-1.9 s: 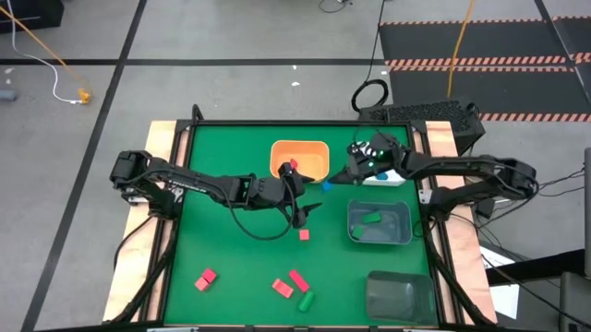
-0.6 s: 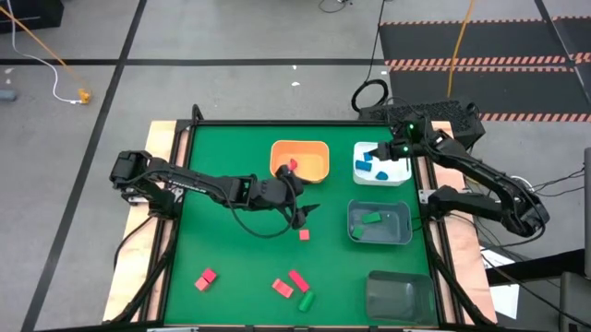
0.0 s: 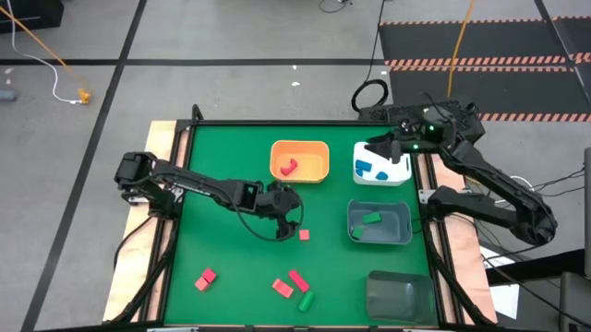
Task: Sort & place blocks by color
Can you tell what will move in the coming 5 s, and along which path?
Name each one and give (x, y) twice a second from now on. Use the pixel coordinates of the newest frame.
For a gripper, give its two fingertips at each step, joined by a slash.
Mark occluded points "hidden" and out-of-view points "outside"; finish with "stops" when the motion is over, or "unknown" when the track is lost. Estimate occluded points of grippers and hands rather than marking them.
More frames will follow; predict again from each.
red cube: (304, 234) (304, 234) (304, 234) (305, 234) (312, 213) (317, 202) (320, 196) (320, 196) (322, 196) (331, 193) (339, 191)
robot's left gripper: (295, 204)/(301, 224) (302, 226)/(303, 248) (303, 223)/(307, 242) (305, 234)/(306, 241) (317, 208)/(319, 217) (323, 187)/(326, 196) (325, 191)/(327, 200) (325, 191)/(327, 200) (325, 191)/(327, 200) (323, 185)/(331, 207) (321, 187)/(331, 208)
robot's right gripper: (365, 146)/(366, 140) (361, 172)/(359, 163) (360, 189)/(357, 179) (359, 189)/(357, 179) (357, 187)/(357, 184) (340, 191)/(341, 195) (322, 192)/(324, 196) (318, 196)/(319, 198) (318, 197)/(318, 197) (320, 199)/(321, 199) (332, 193)/(332, 192)

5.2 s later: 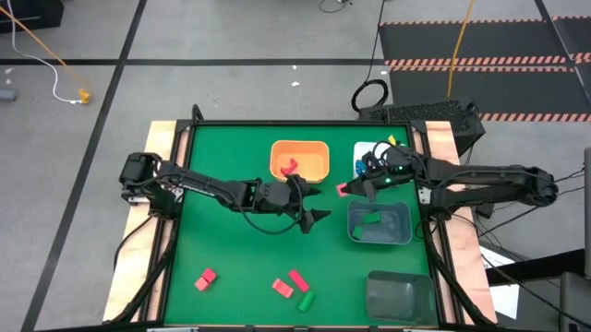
red cube: (343, 190) (367, 219) (387, 252) (397, 280) (398, 296) (392, 299) stops
robot's left gripper: (322, 191)/(331, 211) (320, 191)/(330, 210) (320, 188)/(330, 206) (320, 198)/(330, 215) (314, 227)/(322, 246) (289, 281)/(289, 307) (254, 290)/(256, 317) (209, 274)/(224, 293) (200, 267)/(219, 282) (206, 276)/(219, 286) (209, 278)/(218, 284)
robot's right gripper: (341, 190)/(341, 189) (365, 221)/(365, 220) (386, 254)/(386, 252) (407, 286)/(407, 285) (395, 297)/(396, 295) (391, 300)/(394, 294) (368, 289)/(367, 286) (358, 276)/(355, 271) stops

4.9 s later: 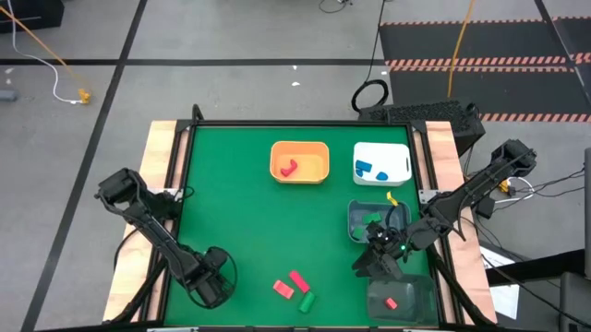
small dark pink block: hidden hidden hidden (281, 166) (283, 167) (284, 167) hidden (292, 173) stops
robot's left gripper: (209, 278)/(217, 284) (236, 256)/(244, 261) (279, 198)/(286, 203) (279, 161)/(286, 166) (281, 161)/(289, 166) (282, 164)/(291, 169) (291, 172)/(301, 177) (300, 229)/(304, 239) (281, 261)/(279, 278) (280, 270)/(275, 286) (281, 278)/(274, 294)
robot's right gripper: (357, 275)/(353, 269) (350, 264)/(347, 258) (335, 229)/(334, 222) (328, 200)/(329, 192) (327, 183)/(330, 177) (328, 184)/(330, 177) (328, 184)/(330, 178) (329, 203)/(329, 196) (338, 216)/(335, 207) (337, 239)/(334, 229) (332, 243)/(330, 233)

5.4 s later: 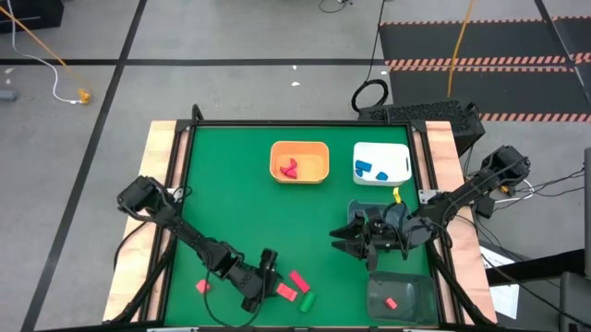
red arch block: (286, 291) (287, 290) (287, 290) (287, 291) (288, 293) (295, 284) (311, 258) (314, 252) (317, 252) (319, 248) (322, 243)
robot's left gripper: (283, 280)/(277, 296) (285, 279)/(280, 295) (286, 281)/(280, 297) (288, 280)/(282, 296) (285, 286)/(281, 294) (292, 282)/(289, 291) (305, 254)/(305, 263) (311, 247)/(312, 256) (312, 248)/(312, 258) (317, 239)/(318, 249) (319, 232)/(320, 242)
robot's right gripper: (332, 242)/(330, 233) (332, 243)/(330, 233) (332, 243)/(330, 233) (332, 241)/(330, 232) (332, 241)/(330, 231) (332, 241)/(330, 232) (332, 252)/(329, 248) (331, 251)/(330, 253) (332, 258)/(336, 258) (324, 240)/(328, 241) (320, 230)/(322, 231)

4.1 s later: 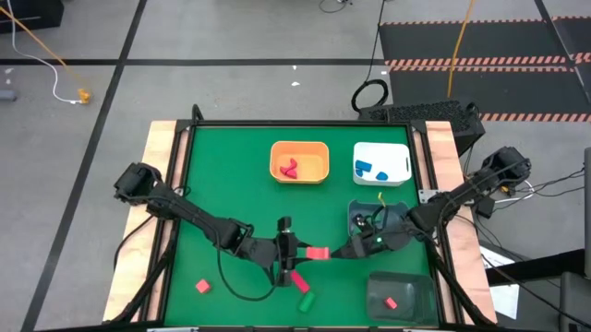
red arch block: (318, 253) (320, 247) (322, 242) (324, 236) (327, 226) (325, 234) (329, 231) (334, 226) (356, 251) (385, 295) (391, 306)
robot's left gripper: (313, 248)/(313, 258) (318, 236)/(319, 246) (319, 232)/(320, 241) (320, 228)/(320, 238) (321, 222)/(323, 232) (320, 232)/(321, 242) (320, 228)/(322, 238) (320, 230)/(322, 242) (317, 225)/(319, 241) (310, 225)/(313, 240) (304, 232)/(307, 245)
robot's right gripper: (331, 255)/(335, 256) (323, 237)/(326, 238) (320, 229)/(322, 230) (320, 230)/(322, 231) (319, 233)/(323, 234) (320, 233)/(322, 234) (320, 234)/(322, 234) (322, 233)/(324, 233) (349, 245)/(349, 244) (394, 308)/(396, 307) (396, 317)/(401, 315)

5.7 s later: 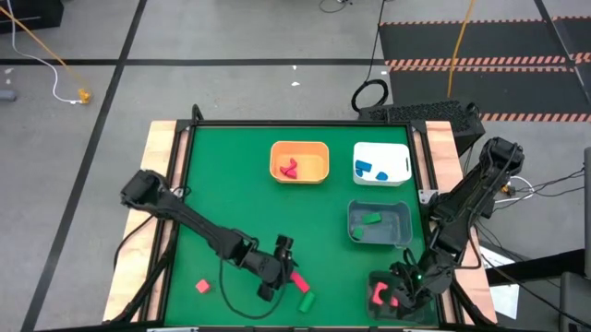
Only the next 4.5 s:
long dark pink block: (299, 280) (299, 280) (302, 279) (305, 272) (308, 264) (313, 234) (314, 182) (303, 160) (299, 158) (302, 162)
robot's left gripper: (299, 267)/(294, 281) (301, 278)/(294, 291) (309, 278)/(302, 291) (305, 271)/(298, 283) (301, 274)/(298, 281) (314, 230)/(313, 237) (314, 175)/(315, 181) (300, 156)/(304, 161) (294, 154)/(298, 160) (302, 166)/(309, 172)
robot's right gripper: (400, 320)/(410, 316) (397, 319)/(407, 314) (397, 318)/(407, 314) (397, 318)/(406, 314) (397, 319)/(403, 312) (389, 322)/(382, 313) (372, 306)/(362, 294) (369, 281)/(358, 271) (368, 274)/(357, 265) (368, 274)/(357, 265)

